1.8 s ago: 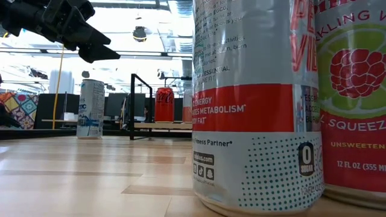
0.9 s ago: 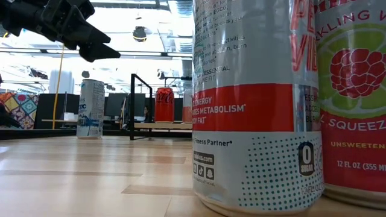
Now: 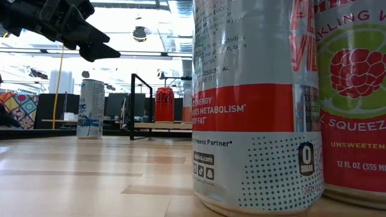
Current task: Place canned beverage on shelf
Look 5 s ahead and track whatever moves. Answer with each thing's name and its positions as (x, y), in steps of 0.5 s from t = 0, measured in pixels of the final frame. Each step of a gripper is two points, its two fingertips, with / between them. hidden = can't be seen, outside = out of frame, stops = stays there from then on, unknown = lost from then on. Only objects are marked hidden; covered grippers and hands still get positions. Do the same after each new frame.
robot's left gripper: (120, 54)/(110, 40) (120, 54)/(111, 40) (120, 54)/(111, 40) (120, 54)/(111, 40) (120, 55)/(110, 41) (119, 56)/(110, 42) (119, 56)/(110, 42) (119, 56)/(110, 41) (119, 56)/(110, 41) (119, 57)/(110, 42) (120, 46)/(111, 28)
robot's right gripper: (218, 89)/(233, 90) (214, 92)/(233, 93) (208, 82)/(228, 84) (227, 76)/(243, 73) (243, 81)/(244, 81) (237, 93)/(237, 93) (231, 92)/(231, 92) (231, 93)/(231, 93) (230, 94)/(230, 94) (232, 92)/(232, 92) (242, 51)/(242, 51)

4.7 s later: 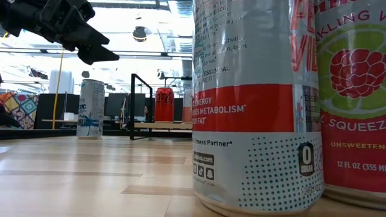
white and red Celsius Peach Vibe can: (94, 111) (94, 111) (94, 111) (94, 111) (94, 111) (94, 111) (95, 110) (101, 101) (125, 54) (153, 32) (173, 67)
robot's left gripper: (119, 57)/(110, 42) (118, 40)/(120, 28) (101, 57)/(113, 59) (90, 82)/(104, 82) (93, 85)/(107, 85) (91, 95)/(105, 96) (93, 95)/(103, 96) (100, 85)/(107, 85) (121, 36)/(127, 34) (156, 13)/(158, 2) (176, 54)/(178, 48)
robot's right gripper: (231, 77)/(232, 77) (239, 39)/(239, 39) (242, 29)/(242, 30) (242, 37)/(242, 37) (242, 37)/(242, 38) (242, 37)/(242, 38) (241, 39)/(241, 40) stops

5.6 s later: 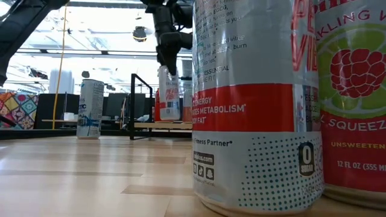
robot's left gripper: (170, 78)/(172, 75) (168, 80)/(170, 76) (167, 76)/(169, 72) (146, 37)/(147, 29) (124, 8)/outside (105, 36)/(103, 24) (108, 54)/(105, 46) (107, 61)/(97, 49) (97, 59)/(77, 43) (100, 63)/(84, 49) (100, 63)/(84, 49)
robot's right gripper: (242, 40)/(242, 41) (242, 40)/(242, 41) (241, 38)/(241, 39) (222, 35)/(223, 36) (192, 40)/(193, 41) (172, 50)/(173, 51) (158, 55)/(167, 61) (159, 58)/(173, 67) (158, 63)/(173, 70) (156, 71)/(171, 77) (156, 74)/(170, 79)

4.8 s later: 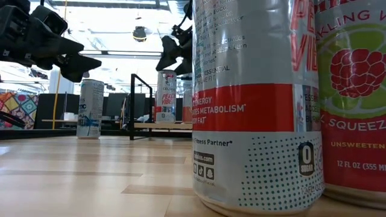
white and red Celsius Peach Vibe can: (166, 96) (165, 96) (169, 88) (201, 60) hidden hidden hidden hidden hidden hidden hidden
robot's right gripper: (156, 70)/(171, 77) (157, 75)/(168, 79) (162, 61)/(172, 66) (191, 37)/(200, 43) (222, 57)/(232, 61) (230, 74)/(240, 76) (235, 81)/(246, 83) (237, 85)/(248, 87) (237, 85)/(248, 87) stops

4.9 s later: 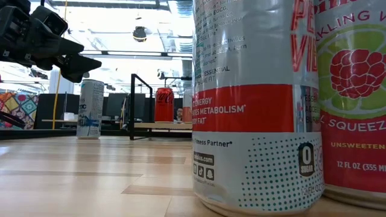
robot's right gripper: (234, 86)/(246, 88) (233, 86)/(246, 89) (229, 78)/(244, 81) (222, 45)/(235, 53) (220, 24)/(230, 43) (227, 58)/(246, 69) (233, 60)/(255, 64) (242, 93)/(263, 91) (257, 29)/(270, 49) (239, 63)/(255, 78) (230, 86)/(248, 96)

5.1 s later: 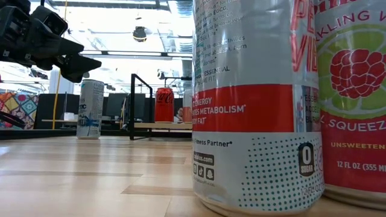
white and red Celsius Peach Vibe can: hidden hidden hidden hidden (157, 94) (158, 98) (159, 101) (159, 101) stops
red Coca-Cola can: hidden hidden hidden hidden (157, 94) (158, 98) (159, 101) (159, 101) stops
robot's right gripper: (230, 92)/(249, 100) (225, 103)/(243, 110) (192, 66)/(206, 76) (146, 63)/(155, 72) (145, 84)/(153, 90) (146, 89)/(155, 95) (147, 80)/(157, 86) (148, 51)/(155, 59) (151, 85)/(152, 85) (159, 88)/(159, 88) (162, 94)/(162, 94)

